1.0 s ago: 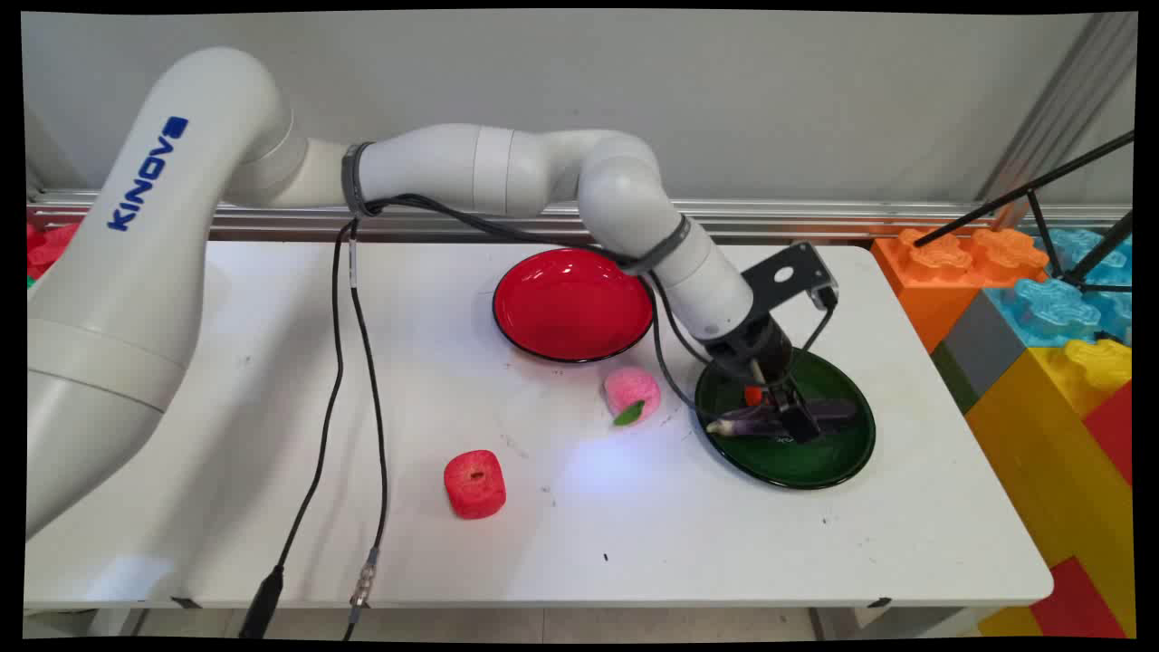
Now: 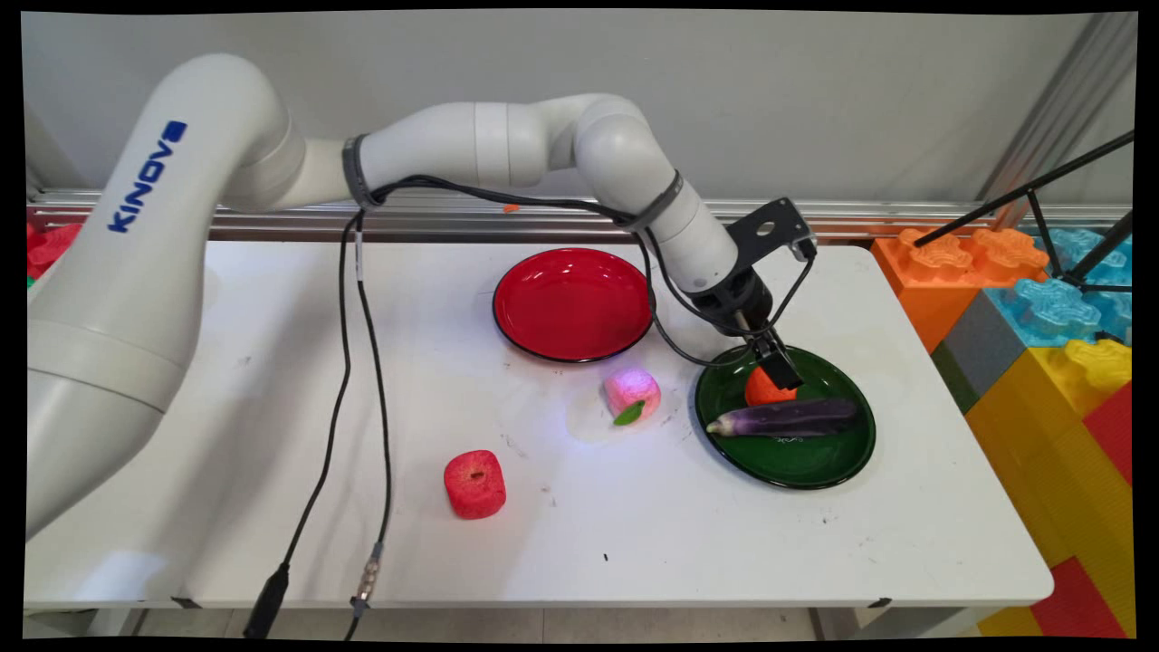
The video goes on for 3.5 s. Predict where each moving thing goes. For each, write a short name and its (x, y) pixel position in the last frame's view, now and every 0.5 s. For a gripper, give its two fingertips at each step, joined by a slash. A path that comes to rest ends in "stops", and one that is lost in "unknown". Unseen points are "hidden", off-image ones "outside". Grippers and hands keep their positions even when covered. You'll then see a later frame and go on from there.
orange fruit: (770, 388) (770, 388) (769, 383) (769, 371) (768, 359) (757, 366) (696, 441) (639, 484)
black robot gripper: (791, 388)/(770, 359) (794, 392)/(772, 363) (795, 389)/(773, 361) (797, 374)/(773, 349) (798, 359)/(773, 336) (785, 362)/(760, 342) (721, 442)/(698, 418) (659, 494)/(641, 464)

